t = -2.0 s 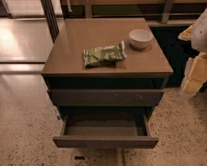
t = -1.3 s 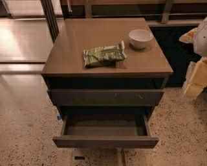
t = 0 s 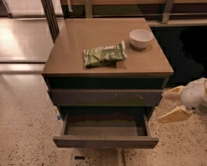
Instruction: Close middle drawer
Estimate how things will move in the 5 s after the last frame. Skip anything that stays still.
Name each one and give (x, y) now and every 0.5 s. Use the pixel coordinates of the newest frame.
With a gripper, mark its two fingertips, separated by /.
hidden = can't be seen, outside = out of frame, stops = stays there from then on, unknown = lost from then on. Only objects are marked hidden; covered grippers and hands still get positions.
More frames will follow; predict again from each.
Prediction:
robot gripper: (162, 95)/(158, 120) (162, 100)/(160, 109) (160, 106)/(159, 109) (158, 112)/(158, 115) (149, 132)/(148, 135) (138, 147)/(137, 150) (132, 156)/(131, 158) (132, 152)/(132, 154) (133, 148)/(133, 149) (133, 143)/(133, 145) (133, 141)/(132, 142)

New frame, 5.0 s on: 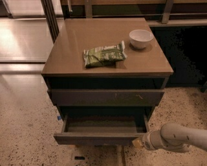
gray drawer: (105, 129) (105, 127) (105, 125) (105, 123) (105, 122) (105, 121) (105, 121) (105, 121) (105, 120) (105, 119) (105, 117)
robot gripper: (133, 141)/(132, 142) (131, 137)/(130, 139) (129, 134)/(128, 136) (129, 131)/(128, 132) (130, 127)/(129, 128) (131, 124)/(130, 126) (131, 123)/(131, 125) (132, 124)/(131, 126) (132, 124)/(131, 126) (132, 122)/(131, 124) (132, 120)/(131, 121)

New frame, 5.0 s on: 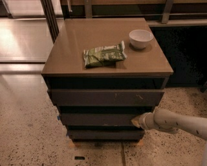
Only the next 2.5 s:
robot gripper: (132, 120)/(131, 121) (133, 123)/(133, 124) (135, 126)/(134, 128) (137, 126)/(134, 131) (139, 123)/(132, 134) (142, 119)/(130, 137)

